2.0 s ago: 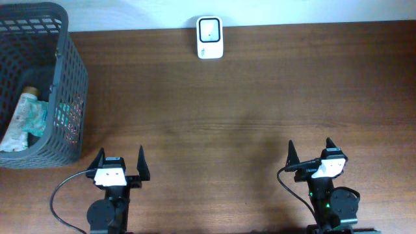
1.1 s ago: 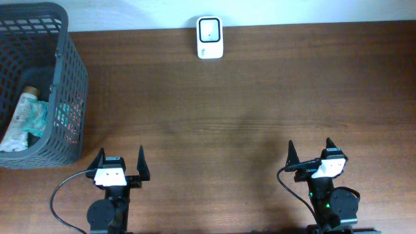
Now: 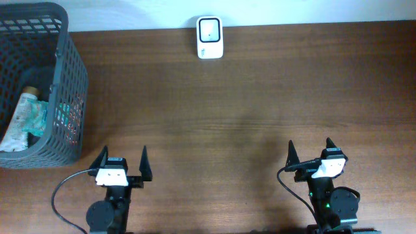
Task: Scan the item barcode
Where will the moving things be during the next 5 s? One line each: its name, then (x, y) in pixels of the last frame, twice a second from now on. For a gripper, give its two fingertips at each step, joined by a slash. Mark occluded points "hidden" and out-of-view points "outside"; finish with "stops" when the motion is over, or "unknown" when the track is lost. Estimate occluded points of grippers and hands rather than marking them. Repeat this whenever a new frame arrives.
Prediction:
teal soft pouch: (36, 118) (36, 118) (36, 118) hidden hidden hidden (36, 118) (36, 118) (36, 118) (32, 106) (23, 39)
robot's left gripper: (104, 151)/(141, 150) (90, 152)/(141, 161) (98, 102)/(152, 128) (113, 70)/(154, 85) (110, 58)/(149, 66) (105, 52)/(145, 58) (13, 19)/(64, 11) outside/(19, 80) (19, 118)/(42, 111) (40, 124)/(40, 124) outside

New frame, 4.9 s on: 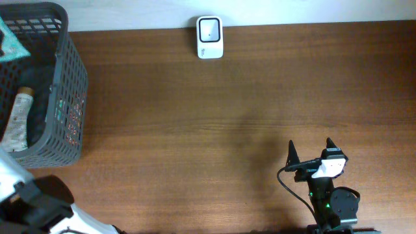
teal soft pouch: (9, 43) (109, 20) (180, 54) (206, 86) stops
small teal and white tissue pack: (57, 110) (57, 110) (57, 110) (57, 110) hidden hidden (57, 110) (60, 110) hidden (149, 31) (185, 80)
robot's left gripper: outside (103, 6)/(104, 6) (184, 54)/(184, 54) (203, 87)/(220, 85) outside (10, 87)/(34, 75) (33, 114)/(49, 106) (54, 115)/(61, 111) outside (126, 27)/(126, 27) (185, 82)/(185, 82)

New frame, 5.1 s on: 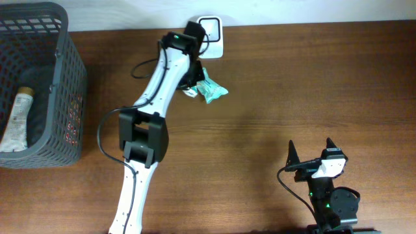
teal soft pouch: (207, 86) (224, 92) stops
small teal and white tissue pack: (190, 87) (205, 94) (201, 95) (201, 95) (201, 95) (201, 95) (201, 95) (201, 95) (201, 95) (205, 96) (208, 97)
red candy bar: (73, 120) (73, 120) hidden (73, 120) (73, 120) (73, 120) (108, 109) (144, 99) (179, 88) (185, 93) (191, 97)
robot's left gripper: (189, 84)/(189, 84) (202, 89)/(208, 88) (141, 37)/(172, 28) outside (29, 117)/(58, 106) (54, 125)/(71, 121) (44, 106)/(44, 106) (75, 8)/(75, 8) (179, 85)/(179, 85) (194, 100)/(203, 99) (71, 11)/outside

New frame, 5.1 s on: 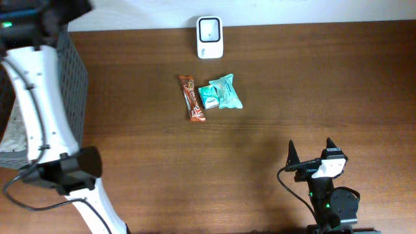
white tube with tan cap: (18, 120) (18, 120) (21, 116) (23, 112) (93, 98) (169, 84) (181, 95) (183, 99) stops
robot's left gripper: (46, 13)/outside outside/(15, 85) (0, 120)/(30, 116) (23, 124)/(23, 124) (8, 6)/(8, 6) (173, 81)/(174, 81) (168, 93)/(189, 92) (124, 74)/(156, 67) stops
robot's right gripper: (292, 142)/(326, 139) (292, 142)/(326, 139) (292, 142)/(326, 139) (292, 142)/(326, 139) (292, 142)/(326, 139) (292, 142)/(326, 139) (292, 142)/(326, 139) (287, 140)/(319, 134) (280, 115)/(311, 101) (241, 80)/(259, 82) (223, 93)/(242, 90)

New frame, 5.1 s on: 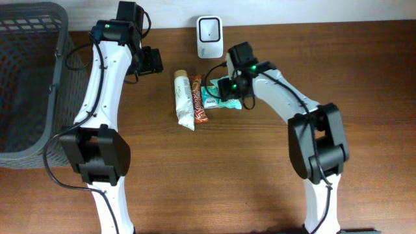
teal soft pouch: (226, 92) (243, 79) (254, 88) (249, 89) (226, 58) (272, 51) (371, 78) hidden hidden hidden hidden
small teal and white tissue pack: (210, 97) (210, 97) (210, 97) (210, 97) (210, 97) (210, 97) (210, 97) (210, 97) (209, 97) (212, 93) (216, 86)
robot's right gripper: (220, 94)/(237, 91) (241, 82)/(241, 83) (253, 92)/(254, 93) (252, 95)/(254, 94) (224, 15)/(225, 15) (272, 24)/(273, 24) (407, 93)/outside (270, 64)/(290, 76) (208, 93)/(221, 96) (207, 97)/(207, 97) (217, 75)/(217, 75)

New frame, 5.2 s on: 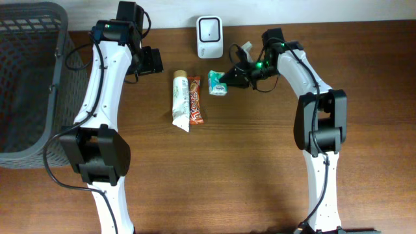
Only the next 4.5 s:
small teal and white tissue pack: (218, 83) hidden hidden hidden hidden (404, 98) stops
red candy bar: (195, 100) (195, 100) (195, 100) (195, 100) (195, 100) (195, 100) (197, 100) (214, 92) (225, 75) (223, 60)
robot's right gripper: (222, 82)/(222, 82) (216, 20)/(216, 20) (303, 39)/(303, 39) (367, 78)/(394, 91) (223, 67)/(247, 71) (188, 96)/(205, 96) (191, 104)/(202, 103) (209, 102)/(209, 102) (224, 69)/(224, 69) (229, 79)/(229, 79)

